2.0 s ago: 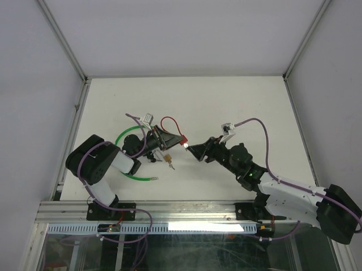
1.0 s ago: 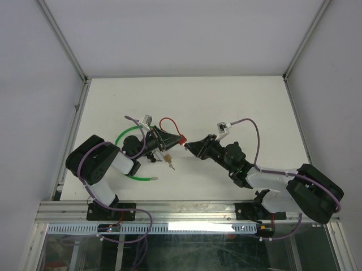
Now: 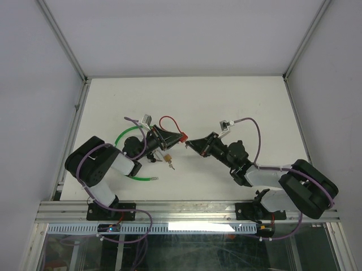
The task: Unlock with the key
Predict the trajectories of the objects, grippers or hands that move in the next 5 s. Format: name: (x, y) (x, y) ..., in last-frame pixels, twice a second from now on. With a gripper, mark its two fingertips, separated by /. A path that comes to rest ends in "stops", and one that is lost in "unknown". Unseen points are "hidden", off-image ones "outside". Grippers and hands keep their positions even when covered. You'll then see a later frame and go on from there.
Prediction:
red cable padlock: (173, 128) (172, 127) (171, 126) (171, 125) (170, 125) (169, 124) stops
small silver keys on a ring: (187, 144) (188, 141) (187, 141) (186, 141) (185, 141) (184, 141) (183, 142) stops
robot's left gripper: (183, 136)/(183, 135) (183, 134)/(183, 133) (182, 132)/(182, 131) (182, 133)/(182, 133) (181, 134)/(181, 133) (180, 132)/(180, 132) (180, 133)/(180, 132) (180, 133)/(180, 133) (179, 132)/(179, 132) (177, 128)/(178, 128) (179, 132)/(179, 132)
robot's right gripper: (187, 141)/(187, 141) (187, 138)/(187, 138) (185, 136)/(185, 136) (185, 138)/(185, 138) (186, 144)/(189, 143) (184, 144)/(186, 144) (184, 141)/(185, 141) (183, 140)/(183, 140) (182, 139)/(182, 139) (181, 135)/(181, 135) (181, 138)/(181, 138)

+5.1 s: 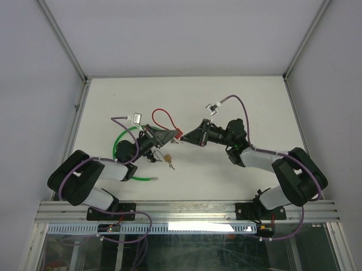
robot's right gripper: (180, 137)/(180, 137) (182, 138)/(188, 133) (182, 149)/(187, 143) (180, 146)/(182, 143) (181, 144)/(181, 144) (180, 143)/(180, 143) (178, 142)/(178, 142) (178, 141)/(178, 141) (182, 142)/(187, 137) (182, 138)/(184, 139) (182, 140)/(184, 141)

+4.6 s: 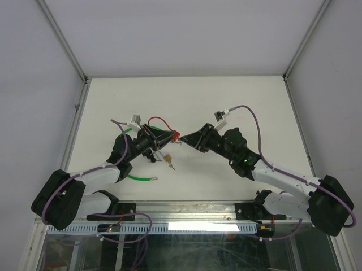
red cable padlock: (165, 127) (166, 127) (167, 127) (166, 124) (163, 121) (160, 119) (160, 119) (159, 119) (159, 118) (162, 120) (166, 128)
small silver keys on a ring: (180, 141) (181, 141) (181, 141) (180, 139) (178, 135) (176, 131) (177, 131) (176, 130) (175, 132) (176, 135) (182, 143)
robot's left gripper: (174, 134)/(174, 132) (176, 133)/(176, 132) (176, 133)/(176, 132) (176, 132)/(176, 130) (173, 126)/(173, 125) (172, 125)/(171, 123) (172, 124)/(171, 123) (170, 124)/(170, 123) (172, 126)/(172, 125) (173, 128)/(173, 127) (177, 135)/(177, 134)
robot's right gripper: (181, 138)/(183, 139) (182, 139)/(184, 141) (181, 139)/(182, 140) (180, 137)/(180, 137) (177, 132)/(177, 132) (176, 129)/(176, 129) (177, 127)/(177, 127) (175, 128)/(175, 128) (175, 129)/(175, 129) (176, 132)/(176, 132) (182, 134)/(184, 134)

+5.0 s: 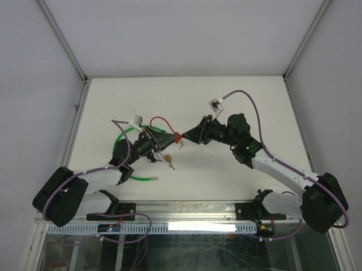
red cable padlock: (166, 128) (167, 129) (167, 128) (166, 128) (166, 128) (166, 128) (167, 128) (167, 124) (165, 123) (162, 121) (161, 119)
small silver keys on a ring: (182, 144) (182, 143) hidden hidden hidden hidden hidden hidden (179, 136) stops
robot's left gripper: (177, 135)/(177, 134) (177, 136)/(177, 135) (176, 135)/(177, 134) (176, 136)/(176, 134) (176, 136)/(176, 134) (175, 136)/(176, 134) (176, 135)/(177, 133) (177, 131)/(178, 129) (173, 129)/(174, 127) stops
robot's right gripper: (182, 135)/(185, 134) (181, 144)/(184, 142) (181, 149)/(187, 142) (177, 143)/(180, 139) (179, 142)/(181, 140) (180, 140)/(180, 140) (178, 138)/(178, 138) (179, 134)/(179, 134) (178, 141)/(182, 134) (186, 137)/(191, 133) (182, 135)/(185, 135)

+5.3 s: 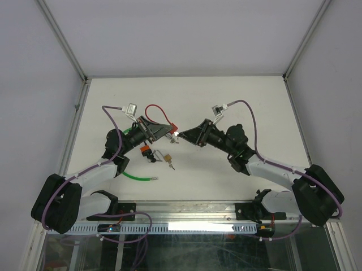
red cable padlock: (161, 119) (161, 118) (161, 118) (162, 116) (163, 121) (163, 123) (166, 125) (168, 125) stops
small silver keys on a ring: (176, 135) (176, 134) (176, 134) (177, 134) (182, 131) (182, 134) (184, 138) (185, 139) stops
robot's left gripper: (172, 126)/(172, 126) (172, 126)/(172, 125) (172, 126)/(172, 125) (174, 126)/(174, 125) (177, 128)/(177, 128) (174, 128)/(174, 128) (178, 131)/(178, 131) (179, 133)/(179, 133) (179, 133)/(179, 133) (180, 135)/(181, 135) (181, 136)/(182, 135)
robot's right gripper: (179, 134)/(181, 134) (176, 134)/(177, 134) (176, 133)/(176, 133) (177, 130)/(177, 130) (181, 125)/(181, 125) (187, 129)/(190, 126) (185, 144)/(189, 137) (183, 140)/(186, 136) (183, 140)/(183, 140) stops

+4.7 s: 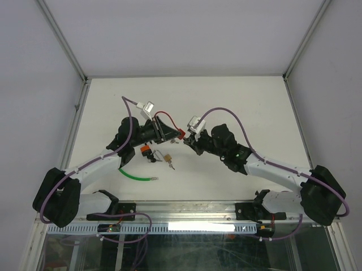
red cable padlock: (170, 124) (170, 124) (167, 123) (166, 125) (165, 123) (164, 122) stops
small silver keys on a ring: (186, 139) (185, 138) (182, 139) (180, 140) (180, 139) (180, 138) (180, 138) (180, 135) stops
robot's left gripper: (181, 135)/(182, 134) (181, 133)/(183, 133) (176, 132)/(177, 132) (175, 134)/(176, 133) (174, 131)/(175, 131) (174, 130)/(174, 130) (174, 130)/(174, 130) (173, 130)/(173, 130) (176, 125)/(176, 126) (176, 126)/(176, 126) (175, 130)/(175, 129)
robot's right gripper: (183, 141)/(183, 141) (183, 139)/(183, 139) (180, 140)/(180, 140) (181, 142)/(184, 137) (183, 140)/(186, 138) (180, 135)/(182, 135) (179, 135)/(179, 135) (178, 134)/(178, 134) (179, 126)/(179, 126) (182, 128)/(182, 128) (187, 136)/(190, 131)

